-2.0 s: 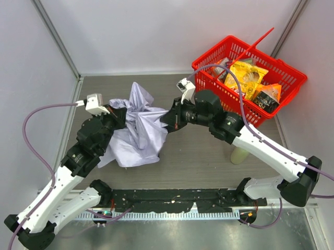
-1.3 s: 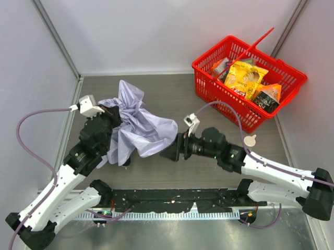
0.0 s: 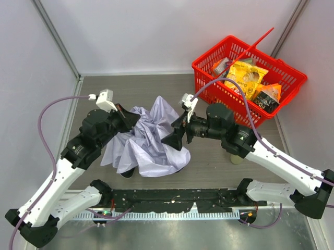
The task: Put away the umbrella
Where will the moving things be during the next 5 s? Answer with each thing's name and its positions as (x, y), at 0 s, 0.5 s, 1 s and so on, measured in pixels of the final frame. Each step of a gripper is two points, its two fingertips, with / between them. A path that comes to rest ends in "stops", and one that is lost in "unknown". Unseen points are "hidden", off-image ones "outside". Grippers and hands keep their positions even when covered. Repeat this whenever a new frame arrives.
lavender folding umbrella: (146, 141) (145, 143) (145, 144) (149, 142) (161, 132) (159, 133) (156, 129) (152, 128) (145, 129) (164, 122) (168, 97)
robot's left gripper: (138, 115)/(139, 114) (140, 116)/(141, 116) (136, 117)/(137, 117) (143, 116)/(144, 115) (148, 110)/(148, 109) (149, 112)/(149, 112) (154, 114)/(154, 114) (159, 115)/(160, 115) (163, 117)/(163, 117) (139, 99)/(147, 101) (142, 135)/(147, 124)
robot's right gripper: (162, 139)/(171, 125) (146, 144)/(158, 134) (136, 144)/(152, 135) (148, 156)/(161, 141) (165, 148)/(178, 133) (154, 141)/(169, 127) (148, 134)/(163, 120) (149, 130)/(161, 116) (151, 129)/(154, 123) (164, 126)/(169, 121) (167, 104)/(173, 100)

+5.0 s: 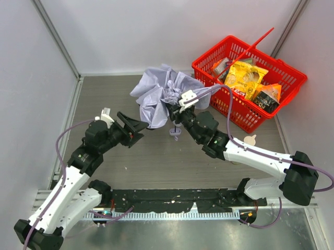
lavender folding umbrella: (168, 96) (166, 102) (163, 110) (160, 113) (156, 84) (174, 64) (175, 69) (164, 109) (168, 118) (168, 126) (169, 127)
robot's left gripper: (143, 134)/(148, 123) (150, 119)/(150, 119) (142, 115)/(142, 115) (117, 124)/(118, 124) (82, 130)/(98, 123) (104, 125)/(120, 122) (100, 132)/(113, 127) (101, 138)/(112, 132) (117, 147)/(126, 137) (138, 155)/(141, 140) (148, 143)/(150, 129)
robot's right gripper: (167, 103)/(173, 99) (168, 99)/(175, 96) (168, 126)/(172, 120) (165, 116)/(170, 111) (156, 80)/(162, 76) (166, 65)/(173, 61) (160, 78)/(163, 73) (159, 132)/(159, 127) (160, 142)/(160, 137) (159, 143)/(160, 138) (159, 145)/(160, 141)

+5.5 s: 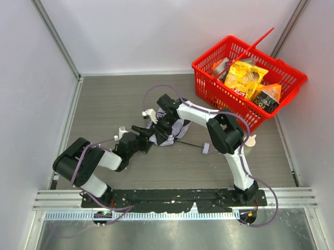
lavender folding umbrella: (171, 129) (171, 130) (171, 131) (171, 132) (172, 133) (172, 135) (171, 136) (171, 136) (170, 137) stops
robot's left gripper: (153, 140)/(155, 129) (154, 137)/(155, 133) (152, 139)/(154, 135) (152, 140)/(154, 135) (152, 141)/(154, 137) (152, 143)/(154, 139) (151, 144)/(153, 140) (149, 145)/(151, 141) (149, 147)/(151, 142) stops
robot's right gripper: (159, 146)/(160, 142) (159, 146)/(161, 142) (164, 141)/(173, 136) (185, 139)/(197, 145) (184, 143)/(184, 143) (188, 122)/(188, 122) (176, 103)/(176, 103) (181, 108)/(181, 108) (181, 110)/(190, 105) (179, 115)/(190, 118) (169, 113)/(172, 115)

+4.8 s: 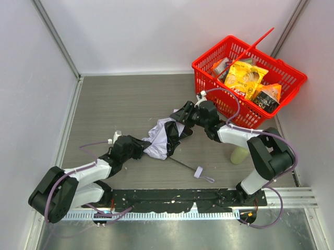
robot's left gripper: (148, 148)/(150, 143) (147, 147)/(149, 143) (147, 148)/(149, 144) (145, 151)/(148, 145) (146, 151)/(148, 146) (149, 154)/(151, 148) (149, 152)/(151, 147) (148, 151)/(151, 143) (139, 151)/(146, 138) (144, 149)/(150, 137) (152, 143)/(157, 128)
robot's right gripper: (171, 116)/(176, 120) (173, 113)/(173, 113) (176, 112)/(177, 112) (181, 114)/(189, 113) (159, 159)/(165, 147) (156, 160)/(160, 147) (155, 152)/(157, 147) (155, 151)/(157, 146) (155, 149)/(158, 143) (156, 145)/(159, 142) (156, 145)/(158, 142)

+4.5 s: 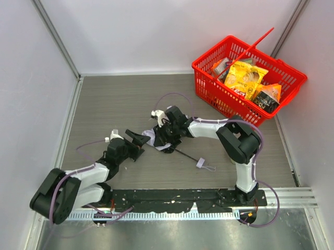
robot's left gripper: (143, 149)/(149, 137) (152, 143)/(157, 129) (153, 138)/(154, 136) (156, 139)/(157, 138) (155, 143)/(156, 141) (155, 144)/(156, 142) (153, 144)/(154, 142) (145, 149)/(152, 134) (148, 144)/(156, 130) (150, 140)/(155, 132) (151, 141)/(155, 134)
robot's right gripper: (156, 145)/(159, 142) (156, 145)/(158, 142) (156, 145)/(159, 142) (161, 151)/(169, 141) (159, 150)/(167, 138) (157, 146)/(163, 137) (158, 145)/(160, 142) (158, 143)/(160, 140) (156, 141)/(157, 138) (153, 141)/(155, 140) (154, 142)/(158, 139)

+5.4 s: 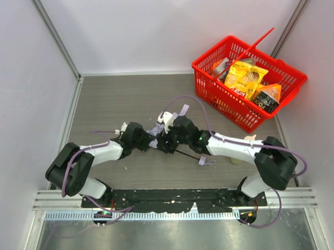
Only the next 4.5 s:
robot's right gripper: (158, 146)/(166, 135) (159, 153)/(165, 140) (158, 147)/(160, 144) (158, 144)/(160, 142) (156, 145)/(157, 144) (156, 146)/(163, 141) (154, 153)/(163, 139) (160, 145)/(163, 140) (159, 141)/(160, 140) (156, 145)/(157, 144)

